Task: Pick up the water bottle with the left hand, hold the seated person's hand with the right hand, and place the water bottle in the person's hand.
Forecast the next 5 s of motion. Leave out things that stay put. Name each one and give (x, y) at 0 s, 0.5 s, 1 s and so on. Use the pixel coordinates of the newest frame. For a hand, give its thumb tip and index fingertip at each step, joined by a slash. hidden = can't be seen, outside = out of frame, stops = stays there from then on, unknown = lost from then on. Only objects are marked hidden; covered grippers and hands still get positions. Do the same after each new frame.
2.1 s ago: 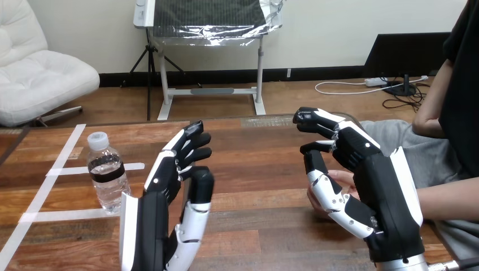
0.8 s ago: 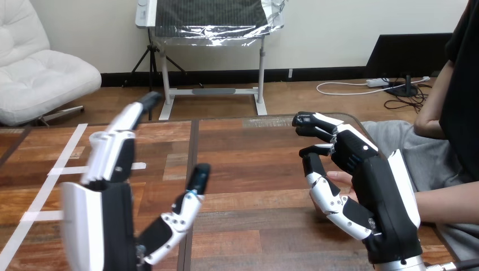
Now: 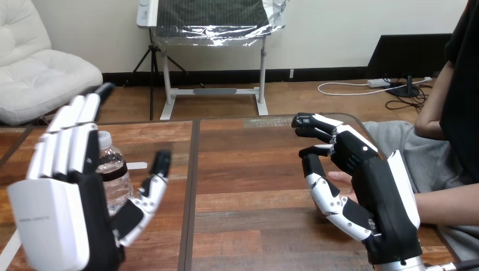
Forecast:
left robot hand: (164, 153)/(111, 85) (150, 147)/(97, 83) (136, 138)/(82, 79) (129, 134)/(73, 82) (125, 133)/(68, 89) (121, 132)/(64, 95) (125, 131)/(68, 101) (130, 132)/(74, 108) (135, 136)/(82, 114) (139, 136)/(88, 117) (140, 140)/(91, 124)
person's hand: (329, 174)/(312, 181) (335, 174)/(314, 179) (337, 172)/(316, 178) (339, 171)/(317, 177) stops

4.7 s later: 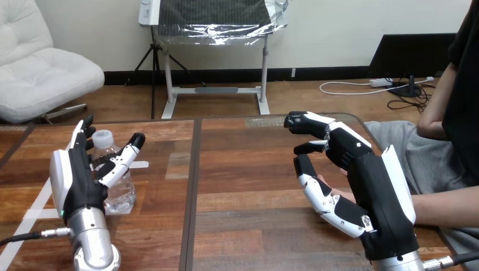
left robot hand: (140, 135)/(91, 118) (139, 144)/(91, 129) (137, 154)/(88, 140) (136, 163)/(86, 149) (140, 166)/(91, 151) (143, 169)/(95, 152) (145, 172)/(99, 153) (145, 174)/(101, 155) (144, 175)/(104, 157) (141, 174)/(105, 160) (140, 174)/(105, 162)
right robot hand: (301, 156)/(286, 122) (302, 156)/(287, 121) (302, 157)/(287, 123) (302, 158)/(287, 125) (302, 159)/(286, 127) (301, 160)/(285, 129) stops

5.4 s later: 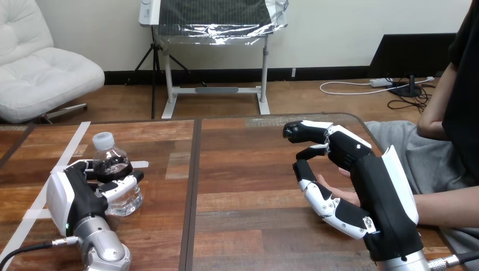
clear water bottle with black band: (117, 176) (116, 177) (125, 172) (136, 163) (149, 153) (161, 148) (169, 145) (172, 145) (176, 148) stops
left robot hand: (141, 174)/(106, 162) (140, 173)/(105, 163) (148, 169)/(114, 160) (159, 160)/(124, 151) (173, 151)/(135, 141) (187, 147)/(147, 134) (197, 145)/(154, 130) (200, 146)/(156, 130) (204, 149)/(160, 132) (205, 151)/(162, 134) (206, 152)/(163, 134)
right robot hand: (300, 162)/(285, 133) (301, 162)/(286, 133) (301, 162)/(286, 131) (301, 162)/(287, 130) (300, 162)/(287, 130) (299, 164)/(288, 128) (301, 186)/(299, 132) (315, 207)/(313, 140) (341, 218)/(333, 149) (362, 219)/(353, 152) (376, 221)/(369, 156)

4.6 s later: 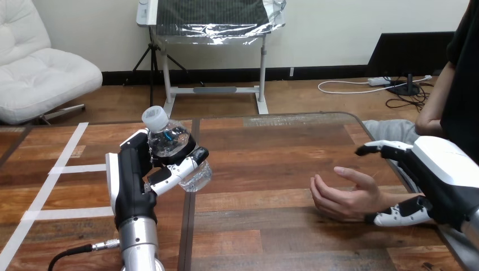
right robot hand: (366, 219)/(356, 152) (379, 222)/(373, 156) (392, 222)/(387, 156) (393, 226)/(387, 162) (392, 230)/(384, 168) (394, 235)/(383, 175) (397, 237)/(384, 181) (398, 238)/(385, 185) (398, 238)/(385, 189) (400, 236)/(389, 191) (401, 234)/(391, 193)

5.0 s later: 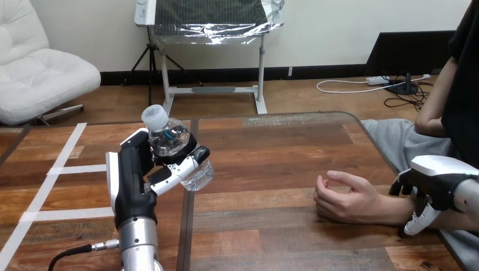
right robot hand: (401, 234)/(391, 193) (403, 233)/(391, 194) (405, 232)/(391, 195) (405, 231)/(391, 194) (403, 230)/(390, 192) (400, 230)/(388, 189) (393, 227)/(384, 185) (390, 225)/(378, 179) (386, 221)/(375, 179) (382, 218)/(374, 180) (379, 216)/(375, 181)
person's hand: (327, 173)/(320, 177) (327, 173)/(320, 176) (327, 173)/(320, 176) (328, 172)/(321, 175) (328, 171)/(322, 175) (328, 171)/(321, 175) (327, 171)/(321, 174) (326, 170)/(320, 173) (323, 168)/(317, 171) stops

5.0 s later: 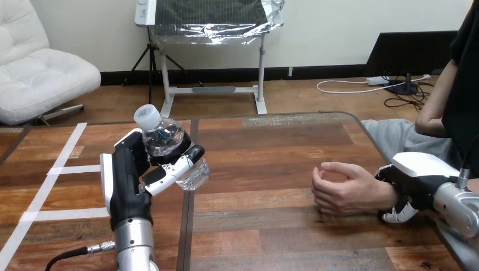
clear water bottle with black band: (171, 147) (171, 147) (171, 148) (171, 149) (171, 149) (171, 149) (174, 149) (181, 147) (196, 144) (215, 140) (233, 140)
left robot hand: (201, 149)/(156, 133) (201, 149)/(156, 133) (201, 150)/(156, 133) (201, 150)/(156, 134) (201, 150)/(156, 134) (201, 150)/(156, 134) (203, 150)/(158, 133) (209, 150)/(165, 131) (225, 149)/(180, 125) (243, 147)/(201, 118) (262, 150)/(219, 117)
right robot hand: (379, 216)/(375, 181) (380, 216)/(376, 181) (380, 216)/(377, 181) (378, 216)/(378, 180) (377, 216)/(379, 180) (377, 216)/(380, 180) (377, 216)/(380, 179) (377, 216)/(380, 178) (376, 215)/(379, 176) (375, 214)/(378, 174) (367, 210)/(372, 167)
person's hand: (322, 165)/(315, 168) (322, 163)/(316, 167) (323, 163)/(316, 167) (323, 162)/(316, 166) (323, 162)/(317, 165) (324, 161)/(318, 165) (325, 160)/(319, 163) (326, 159)/(319, 162) (325, 157)/(316, 162) (323, 155)/(311, 160) (313, 152)/(294, 169)

